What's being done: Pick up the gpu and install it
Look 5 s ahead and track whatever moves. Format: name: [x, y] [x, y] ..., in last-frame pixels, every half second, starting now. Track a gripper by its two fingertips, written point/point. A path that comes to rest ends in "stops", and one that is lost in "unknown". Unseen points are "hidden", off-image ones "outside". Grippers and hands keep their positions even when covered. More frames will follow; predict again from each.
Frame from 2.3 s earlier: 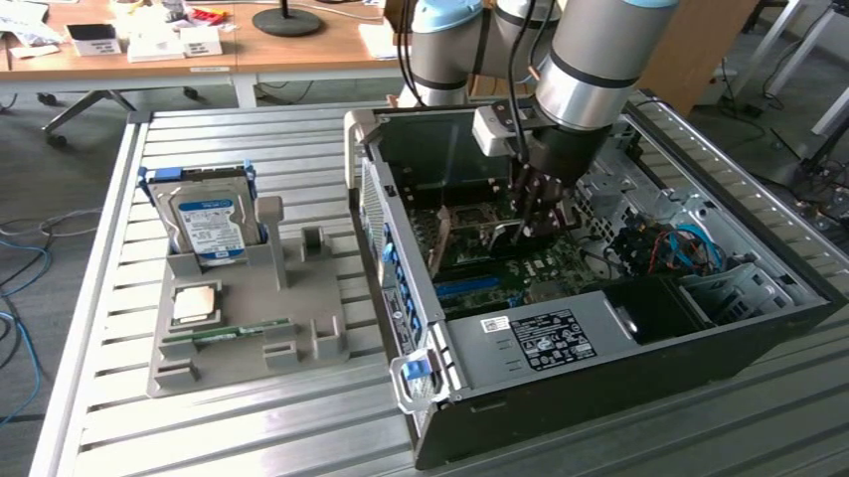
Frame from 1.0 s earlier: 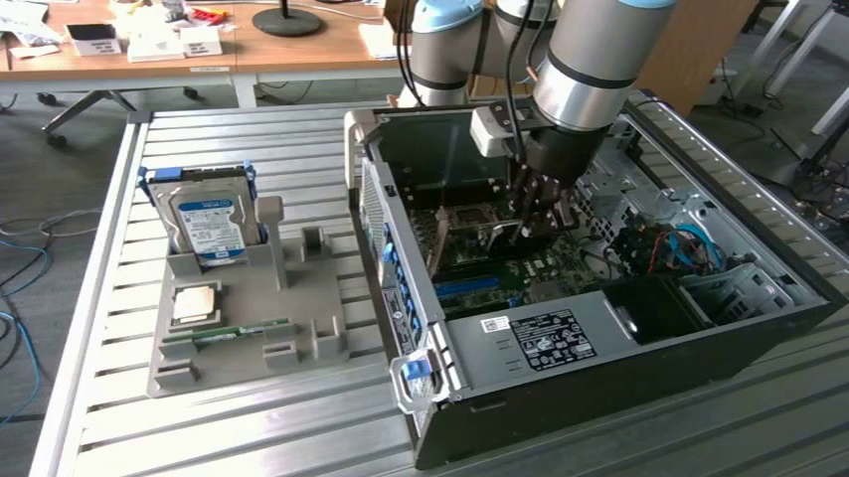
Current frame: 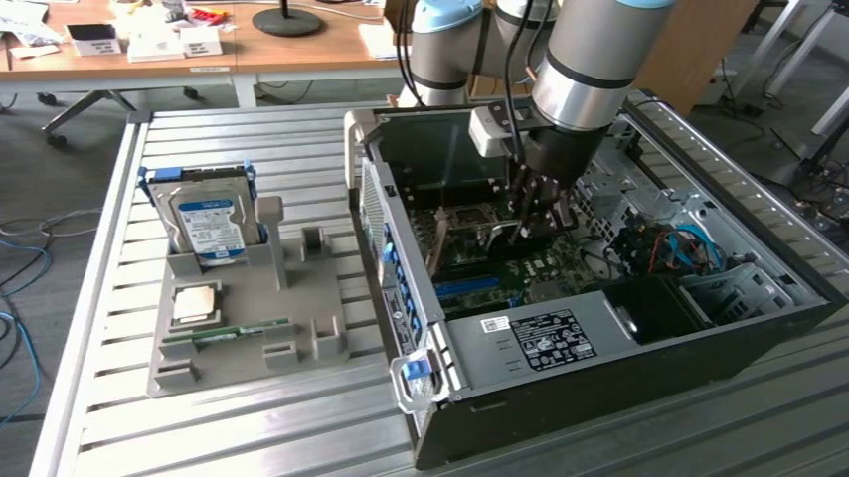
black graphics card: [492, 248] [491, 250] [490, 252] [487, 254] [485, 256] [483, 258] [482, 260] [482, 261] stops
gripper: [513, 232]/[518, 243] [512, 234]/[517, 245] [510, 236]/[515, 247] [505, 239]/[511, 250] [504, 241]/[509, 252] [502, 244]/[507, 255] [499, 244]/[504, 255] stops

